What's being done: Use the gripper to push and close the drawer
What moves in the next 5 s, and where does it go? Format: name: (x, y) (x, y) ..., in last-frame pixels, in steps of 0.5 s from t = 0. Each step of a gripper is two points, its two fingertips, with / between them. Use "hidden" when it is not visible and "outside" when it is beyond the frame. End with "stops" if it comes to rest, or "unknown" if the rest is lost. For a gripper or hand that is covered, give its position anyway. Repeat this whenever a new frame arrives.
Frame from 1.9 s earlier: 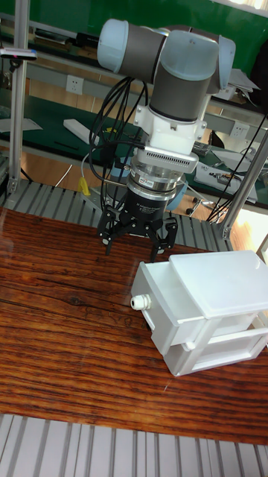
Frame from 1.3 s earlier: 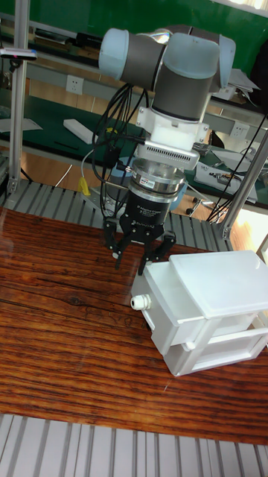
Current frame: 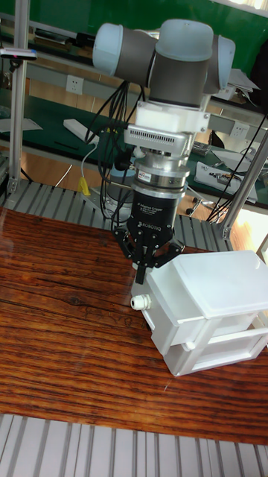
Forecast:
black two-finger gripper: (138, 283)/(141, 284) (138, 288)/(145, 290) (138, 290)/(147, 294) (135, 290)/(149, 295) (133, 289)/(150, 295) (132, 292)/(149, 298) (131, 295)/(147, 302) (130, 295)/(146, 302) (128, 295)/(147, 302) (127, 297)/(150, 304) (127, 298)/(153, 306)

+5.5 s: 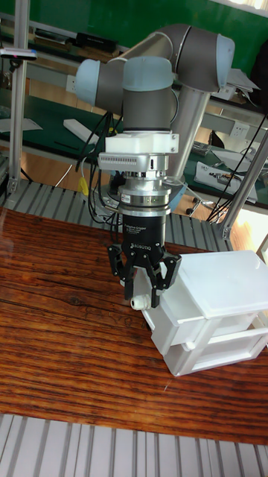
black two-finger gripper: (129, 300)/(155, 307) (122, 298)/(147, 306) (127, 278)/(130, 280) (127, 279)/(131, 281) (128, 280)/(131, 282) (128, 281)/(131, 283) (133, 288)/(137, 290) (138, 296)/(142, 297) (143, 301)/(146, 302) (146, 300)/(150, 302) (150, 300)/(153, 301)

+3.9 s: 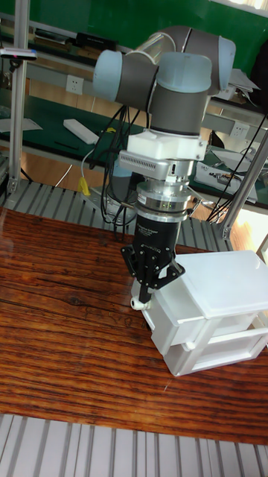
white plastic drawer with white knob: (191, 303) (192, 303) (194, 303) (196, 303) (200, 302) (204, 301) (209, 301) (213, 300) (216, 299) (219, 299) (219, 299)
black two-finger gripper: (142, 301)/(146, 303) (146, 301)/(149, 302) (149, 300)/(152, 301) (153, 299)/(156, 300) (157, 298)/(161, 299) (162, 297)/(165, 298) (167, 296)/(170, 297) (172, 295)/(175, 296) (175, 294)/(179, 295) (178, 293)/(182, 294) (162, 288)/(166, 290)

